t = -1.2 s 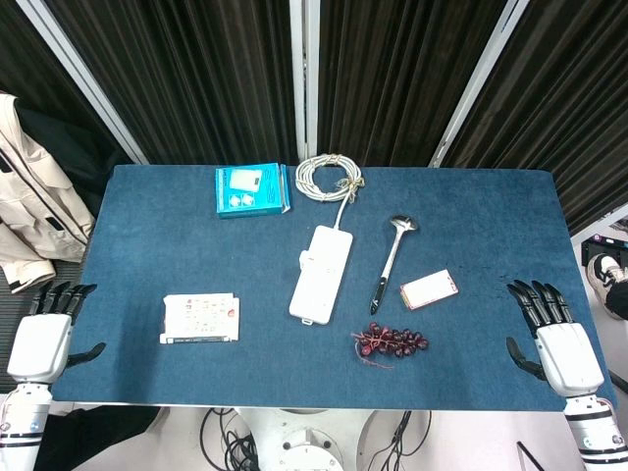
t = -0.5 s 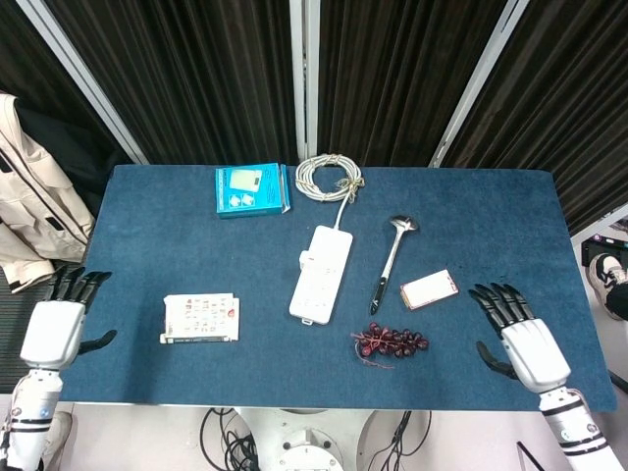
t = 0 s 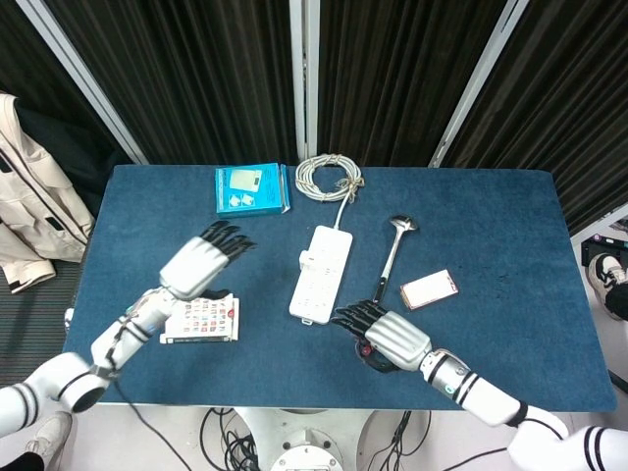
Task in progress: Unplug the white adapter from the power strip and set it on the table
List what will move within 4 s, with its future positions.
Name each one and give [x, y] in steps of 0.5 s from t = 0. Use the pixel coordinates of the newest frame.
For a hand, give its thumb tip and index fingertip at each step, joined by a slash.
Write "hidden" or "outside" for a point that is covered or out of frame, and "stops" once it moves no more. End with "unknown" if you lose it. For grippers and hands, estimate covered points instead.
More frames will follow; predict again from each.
white plug adapter: [309, 260] [309, 260] hidden hidden [311, 260] [301, 250] [284, 237] [256, 226] [260, 230]
left robot hand: [230, 292]/[255, 245] [284, 278]/[314, 244] [299, 279]/[332, 252] [306, 276]/[333, 255] [309, 272]/[330, 253] [301, 262]/[318, 243] [283, 255]/[297, 229] [219, 266]/[230, 215] [112, 290]/[100, 230]
right robot hand: [357, 347]/[331, 320] [339, 340]/[306, 305] [335, 340]/[304, 306] [333, 340]/[303, 306] [333, 340]/[302, 306] [334, 341]/[303, 308] [340, 340]/[309, 305] [388, 327]/[362, 285] [491, 315]/[482, 263]

